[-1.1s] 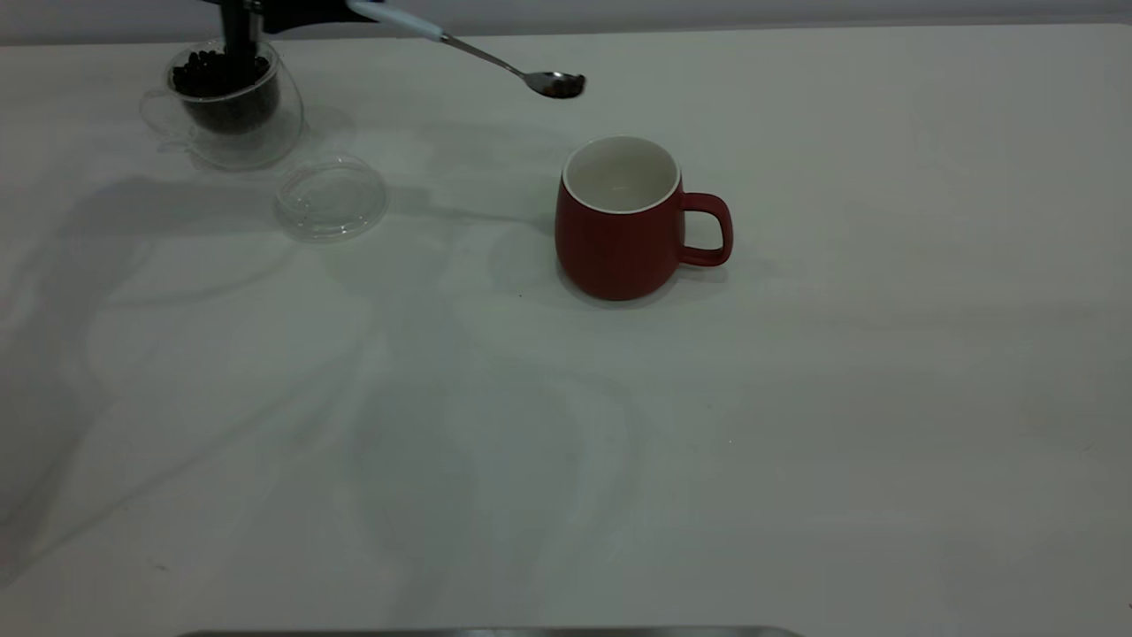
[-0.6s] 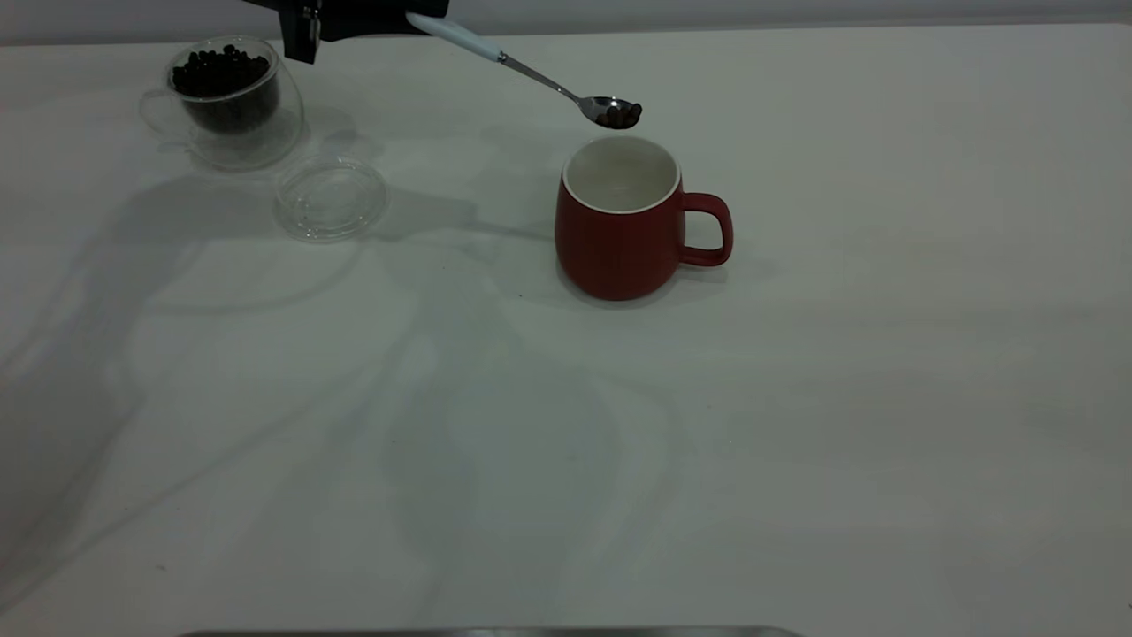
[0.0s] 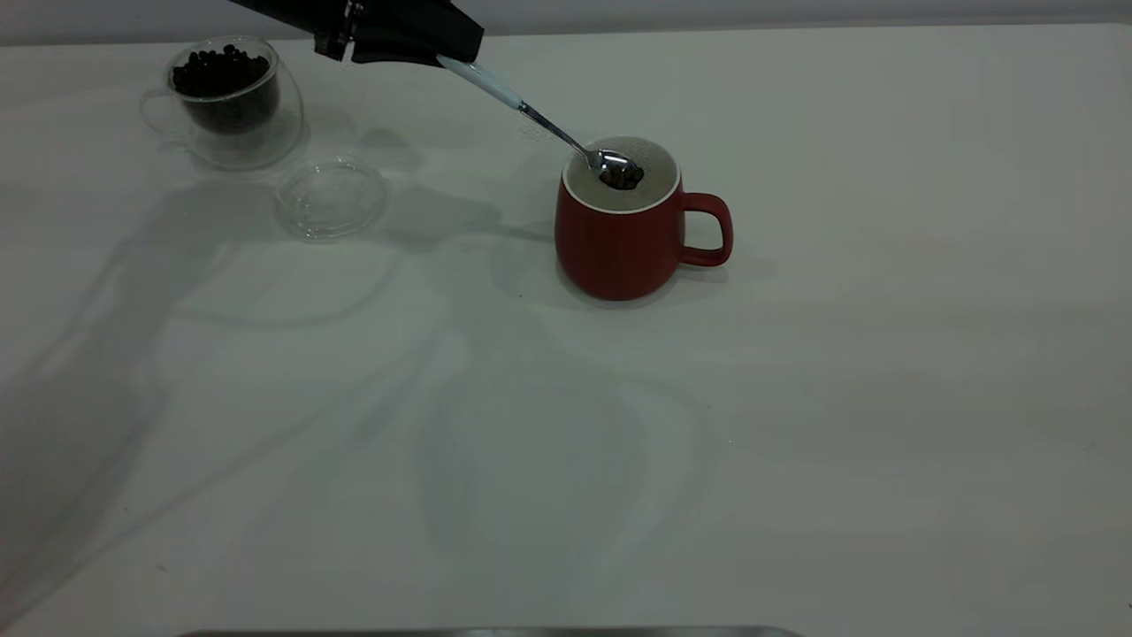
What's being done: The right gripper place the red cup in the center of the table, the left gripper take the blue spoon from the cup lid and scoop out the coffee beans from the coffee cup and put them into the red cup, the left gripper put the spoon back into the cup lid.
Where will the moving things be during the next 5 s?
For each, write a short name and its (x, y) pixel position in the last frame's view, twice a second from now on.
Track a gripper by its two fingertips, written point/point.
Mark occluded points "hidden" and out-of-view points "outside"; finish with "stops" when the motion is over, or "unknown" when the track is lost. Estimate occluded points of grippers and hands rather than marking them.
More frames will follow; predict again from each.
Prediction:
metal spoon with light blue handle: (540, 120) (560, 129) (568, 97) (430, 42) (311, 31) (220, 85) (197, 117) (252, 157) (284, 173) (289, 177) (288, 183)
robot's left gripper: (463, 52)/(467, 45) (490, 55)/(493, 54) (492, 29)/(495, 24) outside outside (77, 55)/(78, 42) (99, 87)/(101, 75) (173, 132)/(177, 121) (209, 142)/(213, 132) (204, 153)/(217, 123) (193, 174)/(213, 141)

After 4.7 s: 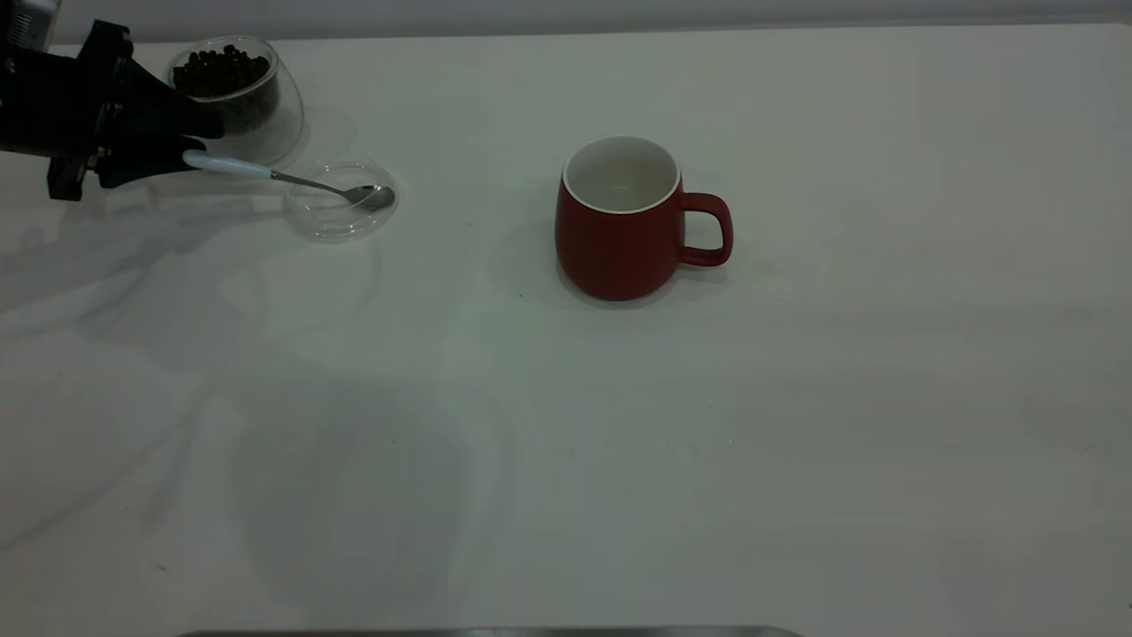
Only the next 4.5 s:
robot's left gripper: (202, 156)/(216, 125) (188, 178)/(210, 144) (94, 78)/(125, 52) outside outside outside outside outside outside outside

